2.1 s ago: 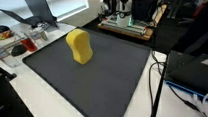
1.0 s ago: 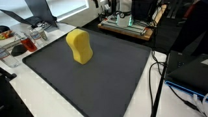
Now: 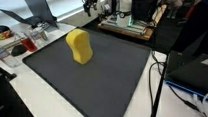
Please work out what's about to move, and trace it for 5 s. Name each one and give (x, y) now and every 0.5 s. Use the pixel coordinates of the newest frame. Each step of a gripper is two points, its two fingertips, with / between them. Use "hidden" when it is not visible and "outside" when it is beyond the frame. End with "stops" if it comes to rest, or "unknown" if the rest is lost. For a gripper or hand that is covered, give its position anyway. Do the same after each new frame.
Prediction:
gripper: (90, 16)/(95, 10) (90, 23)/(95, 18) (80, 27)/(86, 22) (79, 27)/(85, 23) (70, 25)/(75, 19) (62, 27)/(67, 21) (55, 27)/(62, 20) (51, 26)/(62, 21) (55, 23)/(70, 18) (56, 26)/(74, 19) (61, 34)/(79, 26)

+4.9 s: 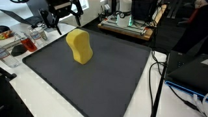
gripper: (60, 33)/(78, 25) (71, 36)/(89, 30) (81, 38)/(100, 36) (89, 37)/(107, 38) (94, 28)/(111, 34) (98, 19)/(113, 26) (92, 13)/(108, 19) (86, 8)/(101, 11) (80, 3)/(95, 1) outside (66, 4)/outside

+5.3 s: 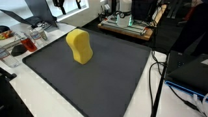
yellow sponge: (80, 46) (80, 46) (80, 46) (81, 46) (82, 45) (83, 41) (83, 36) (79, 24) (71, 8) (65, 2) hidden
gripper: (65, 14)/(79, 9) (63, 26)/(75, 23) (65, 33)/(76, 34) (68, 34)/(79, 37) (73, 35)/(83, 36) (77, 37)/(82, 37) (77, 31)/(78, 32) (72, 5)/(74, 5) outside outside outside

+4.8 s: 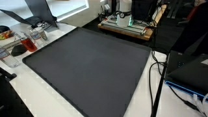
gripper: outside outside outside outside outside outside outside outside outside (52, 22)/(65, 28) (63, 40)/(76, 47)

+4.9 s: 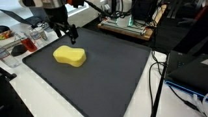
gripper: (60, 36)/(73, 43) (72, 47)/(85, 55) (79, 45)/(92, 54) (82, 46)/(95, 55) (79, 38)/(90, 45) (79, 28)/(86, 32) (72, 18)/(76, 18) (62, 12)/(63, 9) (57, 16)/(58, 13) (53, 20)/(55, 17) (47, 25)/(50, 24)

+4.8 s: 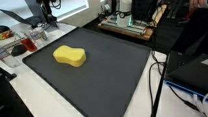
gripper: (49, 24)/(52, 22) (44, 28)/(48, 27) (40, 33)/(48, 31) (39, 38)/(51, 37) (40, 42)/(51, 43) (42, 45)/(52, 48) (51, 44)/(61, 49) (56, 42)/(63, 50) (58, 37)/(61, 46) (64, 34)/(68, 43) (65, 34)/(66, 39)

